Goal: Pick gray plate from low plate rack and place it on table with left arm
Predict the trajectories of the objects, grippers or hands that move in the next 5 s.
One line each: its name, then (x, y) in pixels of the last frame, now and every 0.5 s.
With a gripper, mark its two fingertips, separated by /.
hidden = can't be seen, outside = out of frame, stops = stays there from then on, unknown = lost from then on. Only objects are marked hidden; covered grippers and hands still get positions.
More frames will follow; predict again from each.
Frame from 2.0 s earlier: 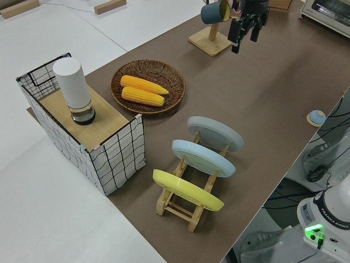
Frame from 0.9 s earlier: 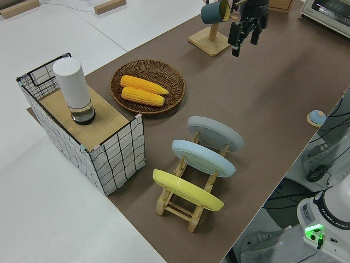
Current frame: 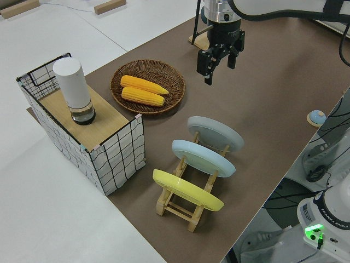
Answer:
gray plate: (215, 134) (215, 134) (215, 134) (216, 134) (216, 133) (217, 131) (217, 126) (221, 115) (231, 101) (243, 94) (247, 95)
robot's left gripper: (230, 68)/(209, 83) (230, 80)/(209, 95) (227, 101)/(208, 117) (223, 118)/(206, 134) (219, 128)/(210, 136) (216, 130)/(214, 132) (216, 126)/(215, 127) (218, 110)/(217, 111) (233, 94)/(231, 95) (247, 84)/(246, 86) (251, 85)/(249, 87)

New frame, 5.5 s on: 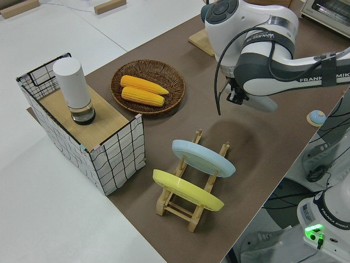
gray plate: (252, 96) hidden hidden hidden hidden hidden (243, 116) stops
robot's left gripper: (247, 97)/(246, 99) (246, 105)/(245, 107) (248, 109)/(247, 111) (247, 110)/(246, 112) (247, 109)/(245, 112) (250, 103)/(239, 117) (250, 85)/(234, 101) (246, 65)/(229, 78) (242, 44)/(227, 58) (242, 39)/(227, 53) (242, 39)/(227, 53)

